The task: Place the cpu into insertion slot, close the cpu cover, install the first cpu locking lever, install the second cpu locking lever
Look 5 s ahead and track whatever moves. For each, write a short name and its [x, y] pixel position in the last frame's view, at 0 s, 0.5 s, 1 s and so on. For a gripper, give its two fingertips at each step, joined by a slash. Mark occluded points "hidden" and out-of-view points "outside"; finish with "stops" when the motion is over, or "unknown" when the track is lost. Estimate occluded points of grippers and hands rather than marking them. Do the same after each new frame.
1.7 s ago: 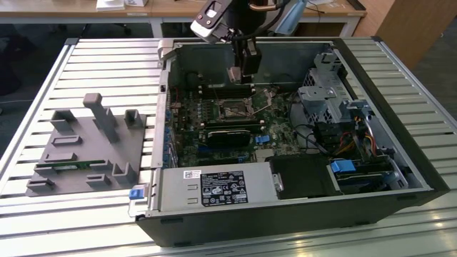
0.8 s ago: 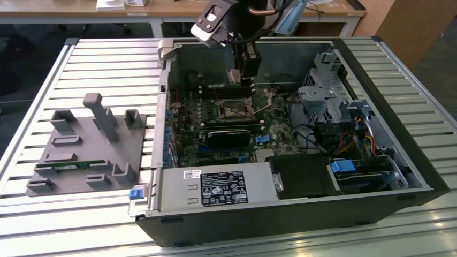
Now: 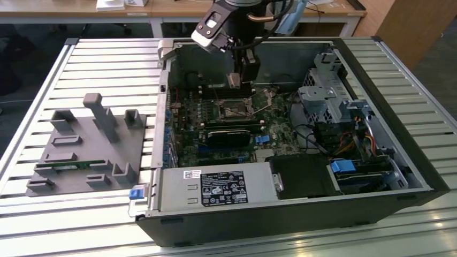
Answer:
square silver CPU: [239, 80] [238, 81] [237, 83] [236, 85] [236, 86] [236, 86] [236, 87] stops
gripper: [244, 92]/[239, 79] [244, 94]/[239, 80] [243, 96]/[239, 83] [242, 98]/[238, 84] [241, 98]/[238, 84] [241, 99]/[238, 85] stops

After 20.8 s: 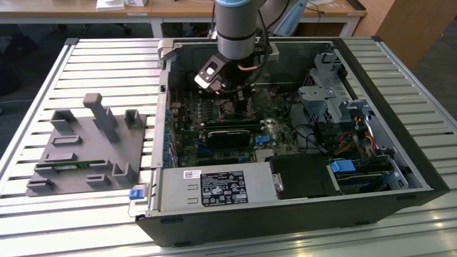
gripper: [238, 119]/[235, 106] [238, 119]/[235, 107] [238, 119]/[235, 107] [238, 120]/[234, 104] [238, 120]/[234, 104] [238, 119]/[234, 103] [238, 117]/[235, 103] [237, 114]/[235, 105] [236, 111]/[236, 108] stops

